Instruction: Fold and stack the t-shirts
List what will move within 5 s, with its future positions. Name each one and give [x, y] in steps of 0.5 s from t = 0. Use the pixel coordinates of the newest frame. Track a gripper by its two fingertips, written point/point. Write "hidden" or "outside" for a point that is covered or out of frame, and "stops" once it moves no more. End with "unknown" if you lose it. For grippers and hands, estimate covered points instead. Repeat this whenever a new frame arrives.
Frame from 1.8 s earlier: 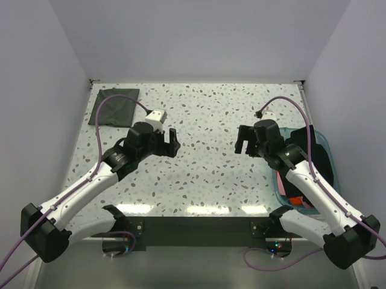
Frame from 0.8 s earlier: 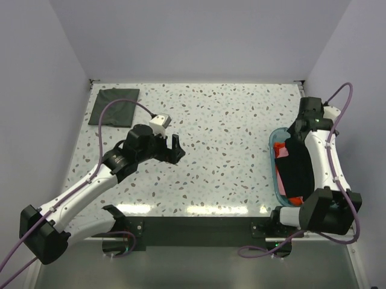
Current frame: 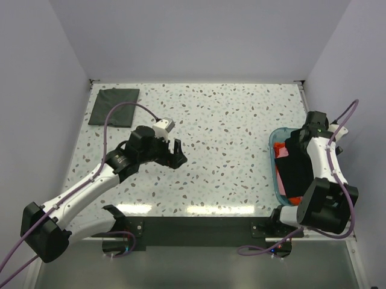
black t-shirt: [306, 165] [308, 152] [295, 124] [228, 88] [189, 122] [200, 144] [200, 144] [200, 144] [201, 133] [197, 115] [191, 93]
robot's left gripper: [171, 152]/[187, 159] [170, 153]/[186, 160] [169, 148]/[185, 155] [155, 137]/[174, 139] [147, 136]/[166, 134] [150, 163]/[166, 159] [147, 162]/[162, 157] [148, 160]/[164, 154] [159, 147]/[160, 147] [140, 110]/[140, 110] [134, 89]/[135, 89]
robot's right gripper: [308, 151]/[322, 165] [314, 157]/[314, 157] [306, 93]/[306, 93] [216, 39]/[216, 39] [231, 95]/[243, 99] [217, 139]/[234, 140] [200, 143]/[208, 141] [215, 135]/[215, 135] [234, 113]/[234, 113] [262, 78]/[262, 78] [262, 55]/[262, 55]

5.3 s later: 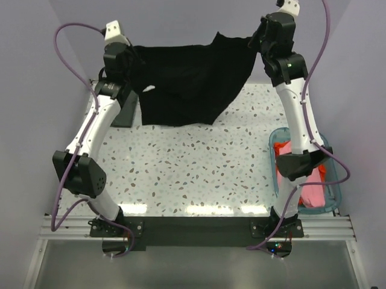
black t-shirt: [188, 79] [195, 92] [201, 122] [201, 121] [201, 121] [201, 121] [201, 121] [201, 121] [201, 121] [199, 123] [196, 129]
robot's left gripper: [136, 51]/[137, 50] [130, 78]/[138, 75] [134, 164]/[143, 157] [137, 124]/[145, 115] [146, 132]/[151, 124] [150, 129]/[150, 129] [153, 129]/[160, 119] [163, 127]/[170, 119] [166, 127]/[166, 127] [154, 149]/[154, 149] [141, 171]/[148, 163]
robot's right gripper: [256, 33]/[256, 33] [269, 83]/[269, 83] [253, 154]/[253, 154] [254, 146]/[254, 146] [254, 146]/[254, 146] [255, 146]/[255, 146] [255, 144]/[255, 144] [255, 145]/[255, 145] [256, 146]/[256, 146] [262, 143]/[262, 143] [257, 144]/[257, 144]

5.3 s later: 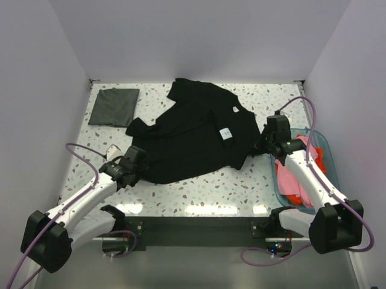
black t-shirt: [194, 133] [194, 135] [194, 133] [196, 126] [202, 135] [205, 144] [194, 68] [195, 79] [196, 116] [195, 132] [194, 137]
robot's left gripper: [136, 177]/[144, 169] [135, 185]/[140, 178] [138, 181]/[138, 181] [130, 148]/[130, 148] [98, 114]/[98, 114] [129, 71]/[129, 71] [120, 8]/[120, 8] [119, 63]/[119, 63] [127, 139]/[127, 139] [117, 159]/[117, 159] [117, 165]/[117, 165]
robot's right gripper: [257, 144]/[257, 144] [255, 144]/[255, 144] [255, 144]/[255, 144] [262, 134]/[262, 134] [312, 93]/[312, 93] [263, 56]/[263, 56] [259, 13]/[259, 13] [257, 80]/[257, 80] [249, 154]/[249, 154] [252, 176]/[252, 176] [244, 182]/[244, 182]

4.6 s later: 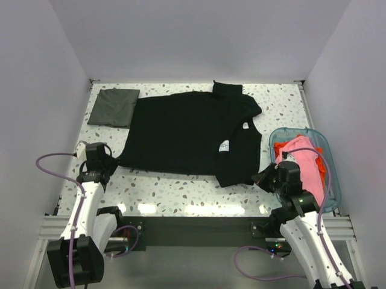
black t-shirt: [194, 134] [195, 137] [195, 139] [196, 139] [196, 136] [196, 132] [197, 129] stops
robot's left gripper: [116, 162]/[116, 162] [117, 165]/[117, 165] [118, 164]/[118, 164] [119, 163]/[119, 163] [121, 151]/[121, 151] [123, 139]/[123, 139] [128, 127]/[128, 127] [129, 122]/[129, 122] [132, 120]/[132, 120] [124, 126]/[132, 117] [121, 144]/[128, 135]
robot's right gripper: [252, 178]/[252, 178] [237, 187]/[237, 187] [221, 197]/[221, 197] [222, 195]/[222, 195] [236, 170]/[236, 170] [237, 148]/[237, 148] [240, 135]/[240, 135] [244, 131]/[244, 131] [245, 126]/[245, 126] [240, 122]/[256, 127] [241, 147]/[257, 152]

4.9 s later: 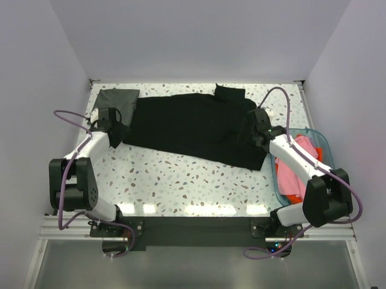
black t-shirt: [197, 126] [197, 126] [197, 126] [197, 126] [195, 129] [195, 145] [195, 154] [195, 158] stops
robot's left gripper: [120, 141]/[127, 133] [124, 151]/[131, 143] [125, 149]/[130, 143] [127, 142]/[129, 141] [124, 145]/[124, 145] [117, 167]/[117, 167] [109, 156]/[115, 147] [129, 117]/[137, 113] [133, 111]/[141, 109] [137, 112]/[144, 110] [138, 118]/[145, 116]
robot's right gripper: [242, 141]/[258, 146] [243, 160]/[258, 165] [244, 162]/[258, 167] [250, 166]/[254, 168] [253, 162]/[254, 162] [260, 171]/[260, 171] [251, 164]/[265, 170] [236, 118]/[246, 119] [234, 110]/[242, 111] [241, 113]/[241, 113] [249, 95]/[249, 95]

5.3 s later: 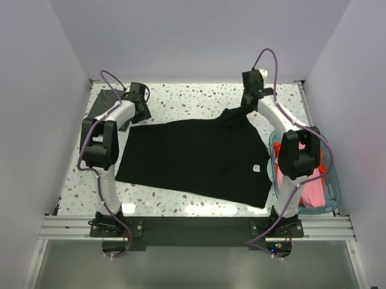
robot's left gripper: [139, 121]/[147, 118] [143, 127]/[149, 124] [146, 126]/[146, 126] [144, 122]/[144, 122] [137, 149]/[138, 148] [133, 145]/[138, 142] [130, 149]/[136, 144] [129, 152]/[136, 145] [128, 147]/[135, 138] [128, 147]/[134, 139] [129, 150]/[133, 145]
robot's right gripper: [249, 104]/[249, 104] [248, 107]/[248, 107] [248, 107]/[248, 107] [250, 109]/[250, 109] [255, 134]/[255, 134] [250, 142]/[250, 142] [246, 143]/[246, 143] stops

